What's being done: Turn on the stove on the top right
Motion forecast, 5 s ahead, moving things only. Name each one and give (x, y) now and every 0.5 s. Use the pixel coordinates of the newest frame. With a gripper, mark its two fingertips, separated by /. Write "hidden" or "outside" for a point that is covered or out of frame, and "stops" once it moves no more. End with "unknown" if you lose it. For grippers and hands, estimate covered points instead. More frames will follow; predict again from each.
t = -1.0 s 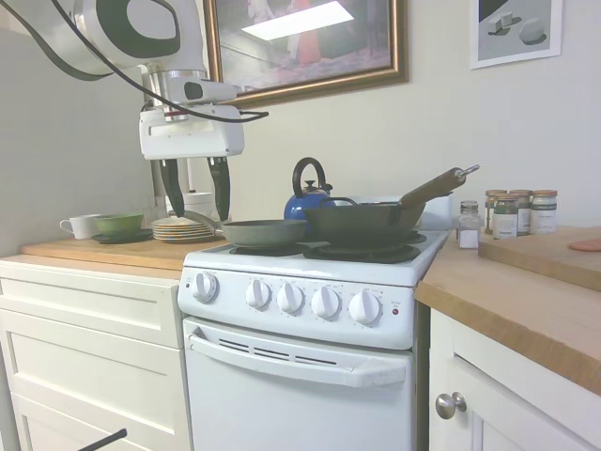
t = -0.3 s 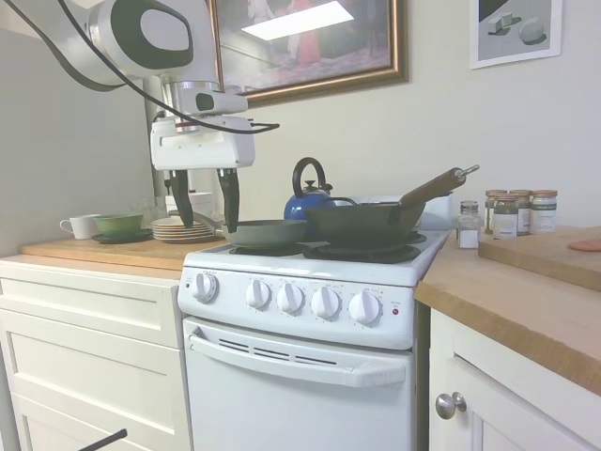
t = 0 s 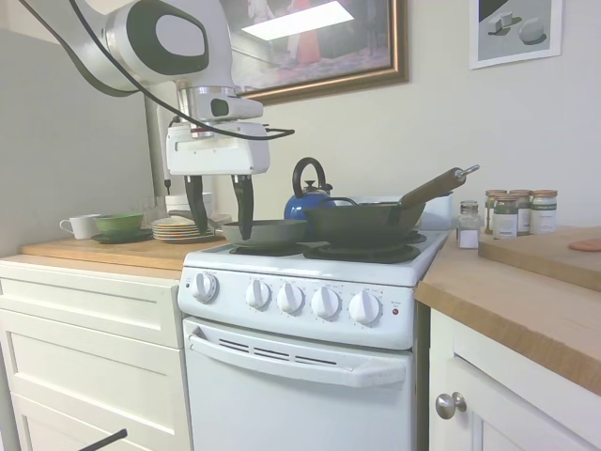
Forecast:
gripper: (241, 232)/(207, 227) (268, 243)/(234, 238) (285, 251)/(249, 245) (290, 259)/(254, 253) (290, 262)/(262, 258) (286, 263)/(280, 262) (297, 268)/(297, 268) (309, 278)/(309, 278) (314, 284)/(314, 284) (322, 286)/(322, 286) (321, 287)/(321, 287)

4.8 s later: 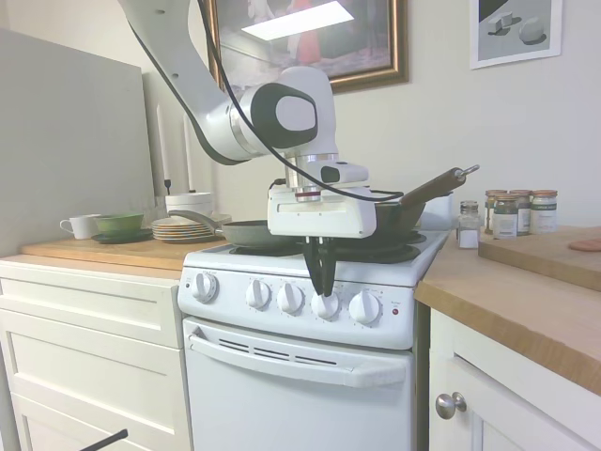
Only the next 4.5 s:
gripper: (322, 287)/(322, 287) (318, 286)/(318, 286) (310, 288)/(310, 288) (308, 293)/(308, 293) (311, 298)/(311, 298) (313, 303)/(313, 303) (312, 306)/(312, 306) (300, 292)/(300, 292) (278, 272)/(278, 272) (281, 272)/(272, 271)

